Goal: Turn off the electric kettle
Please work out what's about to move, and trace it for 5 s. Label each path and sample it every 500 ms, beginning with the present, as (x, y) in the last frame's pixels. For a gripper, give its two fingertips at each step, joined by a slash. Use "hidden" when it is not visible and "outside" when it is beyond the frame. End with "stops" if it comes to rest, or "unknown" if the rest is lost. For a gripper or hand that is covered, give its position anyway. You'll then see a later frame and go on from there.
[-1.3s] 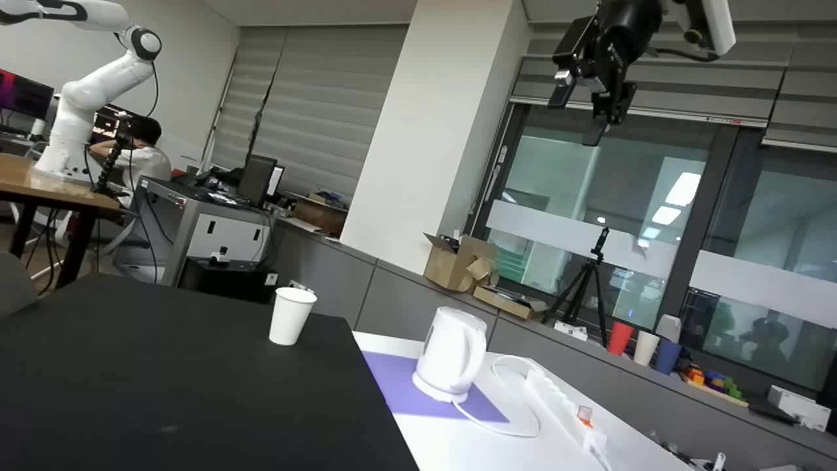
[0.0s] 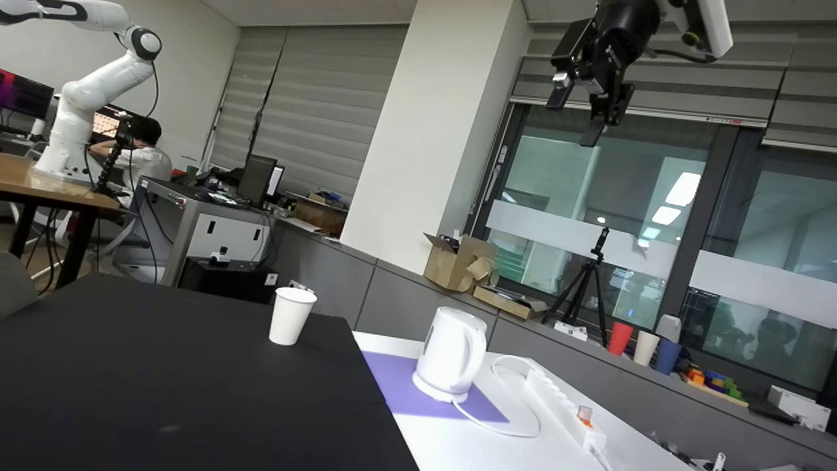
gripper: (583, 144)/(554, 111) (569, 186)/(540, 171) (562, 234)/(549, 230) (558, 275)/(557, 275) (560, 307)/(560, 307) (560, 305)/(559, 305) (546, 313)/(545, 313) (510, 336)/(510, 336) (488, 339)/(487, 339) (484, 340)/(484, 339) (486, 352)/(485, 352)

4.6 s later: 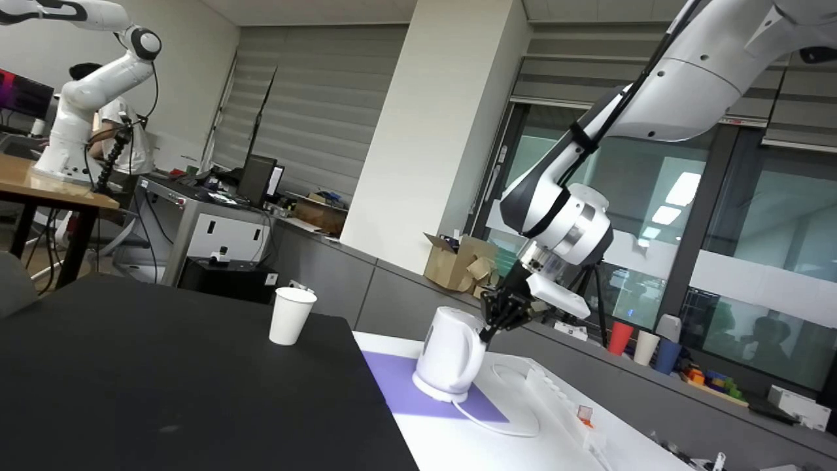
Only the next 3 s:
gripper: (484, 340)/(484, 340) (486, 356)/(486, 355) (485, 365)/(485, 365) (495, 339)/(495, 339) (496, 324)/(496, 324) (494, 315)/(494, 315) (500, 316)/(492, 314)

